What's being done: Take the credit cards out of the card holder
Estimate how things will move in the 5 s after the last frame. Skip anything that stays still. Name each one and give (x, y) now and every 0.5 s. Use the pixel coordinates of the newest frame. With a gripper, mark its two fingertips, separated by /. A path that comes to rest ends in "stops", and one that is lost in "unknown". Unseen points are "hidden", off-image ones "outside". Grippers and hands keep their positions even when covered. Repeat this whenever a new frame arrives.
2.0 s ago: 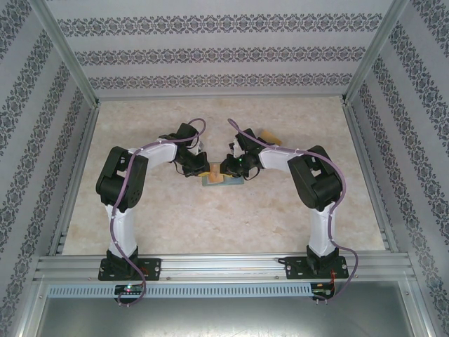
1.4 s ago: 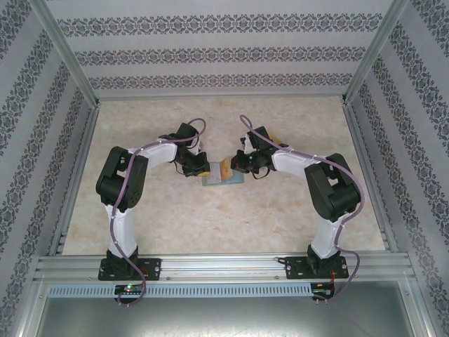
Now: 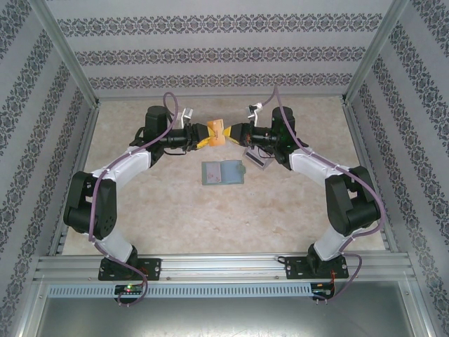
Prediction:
orange credit card: (216, 132) (214, 131) (222, 128) (259, 124) (271, 126) (272, 133) (272, 138) stops
robot's left gripper: (213, 138)/(215, 134) (213, 133)/(213, 133) (205, 140)/(211, 133) (181, 147)/(199, 138) (166, 149)/(185, 141) (165, 152)/(185, 144) (165, 153)/(185, 145) (164, 155)/(184, 146) (153, 160)/(172, 150) (151, 160)/(171, 150) (155, 163)/(173, 153)
robot's right gripper: (223, 132)/(223, 132) (216, 129)/(217, 131) (225, 128)/(225, 128) (264, 124)/(264, 124) (274, 124)/(275, 124) (274, 130)/(274, 130) (273, 136)/(274, 135) (267, 130)/(274, 126) (217, 159)/(227, 157) (208, 173)/(220, 172) (213, 172)/(226, 171)

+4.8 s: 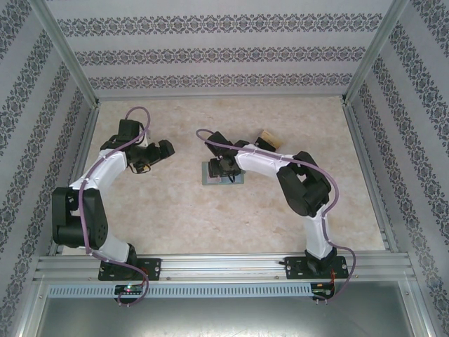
robot's left gripper: (153, 162)/(172, 151) (162, 164)/(178, 153) (187, 166)/(194, 161) (205, 173)/(208, 171) (208, 173)/(211, 171) (208, 172)/(211, 170) (208, 172)/(212, 170) (211, 172)/(212, 172) (209, 170)/(209, 170) (213, 168)/(220, 164) (222, 166)/(234, 159)
robot's right gripper: (212, 171)/(225, 170) (215, 173)/(225, 172) (216, 172)/(224, 172) (219, 172)/(223, 172) (219, 172)/(223, 172) (219, 172)/(223, 172) (219, 172)/(223, 172) (219, 172)/(223, 172) (216, 166)/(224, 166) (228, 161)/(236, 163) (239, 153)/(248, 155)

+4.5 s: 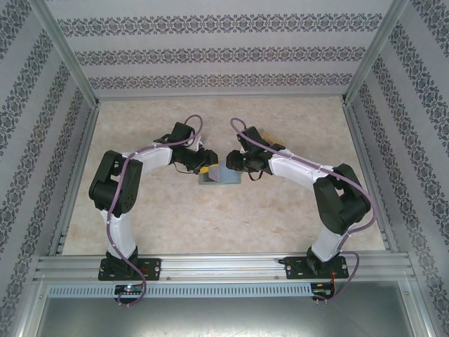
pale pink credit card: (214, 171) (221, 171) (225, 171) (225, 171) (225, 171) (226, 171) (226, 171) (226, 171) (226, 171) (226, 170) (222, 168)
robot's left gripper: (213, 168)/(220, 164) (222, 167)/(234, 160) (212, 164)/(227, 157) (206, 166)/(216, 161) (215, 171)/(221, 167) (216, 171)/(222, 168) (220, 172)/(223, 170) (219, 171)/(223, 169) (219, 171)/(222, 169) (221, 171)/(224, 170) (219, 169)/(220, 169)
robot's right gripper: (228, 162)/(236, 163) (239, 153)/(248, 155) (237, 155)/(246, 156) (222, 167)/(228, 167) (225, 171)/(231, 171) stops

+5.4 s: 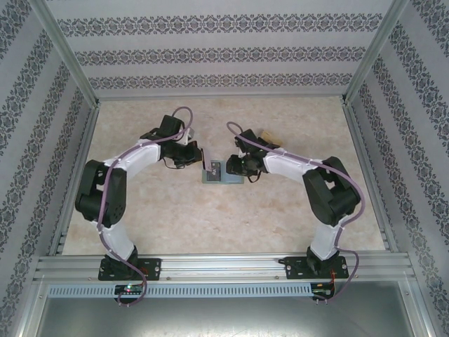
pale pink credit card: (206, 159) (211, 146) (214, 133) (215, 130) (233, 134) (251, 135) (260, 140) (261, 147) (261, 149) hidden hidden
robot's left gripper: (203, 159)/(204, 159) (206, 148)/(207, 147) (209, 135)/(209, 134) (209, 132)/(209, 132) (178, 150)/(193, 140) (156, 156)/(176, 146) (152, 157)/(173, 147) (153, 157)/(173, 148) (154, 158)/(174, 148) (154, 159)/(174, 150) (154, 162)/(174, 153)
robot's right gripper: (228, 168)/(235, 169) (222, 140)/(233, 146) (218, 126)/(221, 132) (217, 125)/(217, 125) (234, 128)/(234, 128) (254, 129)/(255, 129) (261, 136)/(261, 136) (260, 144)/(260, 144) (258, 147)/(263, 144) (242, 142)/(252, 137) (212, 165)/(223, 165)

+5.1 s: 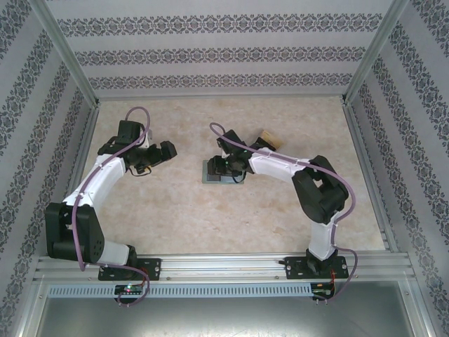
robot's left gripper: (155, 162)/(175, 153) (161, 166)/(179, 156) (185, 165)/(198, 156) (211, 164)/(215, 162) (211, 165)/(213, 164) (211, 169)/(212, 168) stops
robot's right gripper: (209, 169)/(221, 169) (210, 166)/(220, 169) (214, 166)/(223, 169) (220, 165)/(225, 167) (221, 167)/(224, 169) (221, 168)/(225, 170) (221, 167)/(224, 168) (220, 166)/(223, 168) (221, 168)/(223, 169) (222, 168)/(222, 168) (226, 168)/(226, 168)

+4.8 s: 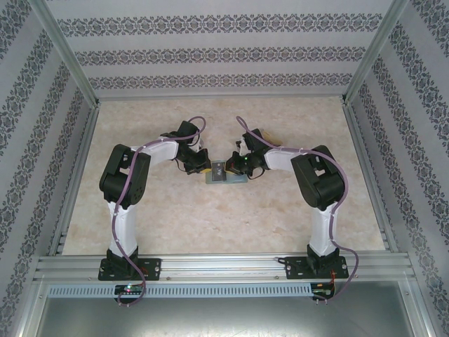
black credit card: (219, 171) (220, 171) (219, 171) (221, 171) (228, 164) (228, 154) (225, 143) (227, 138) (230, 136) (246, 135) (267, 134)
robot's left gripper: (211, 169)/(211, 169) (211, 169)/(211, 169) (211, 170)/(211, 170) (211, 170)/(211, 169) (210, 166)/(214, 164) (212, 156)/(222, 149) (221, 145)/(224, 140) (225, 138)/(225, 137) (223, 140)/(225, 136) (198, 148)/(210, 138) (169, 153)/(187, 142)
robot's right gripper: (225, 168)/(225, 169) (222, 167)/(226, 169) (221, 167)/(224, 169) (225, 168)/(225, 168) (235, 161)/(235, 161) (232, 151)/(233, 152) (233, 138)/(233, 138) (232, 135)/(233, 138) (231, 136)/(231, 136) (249, 131)/(249, 131) (271, 133)/(271, 132)

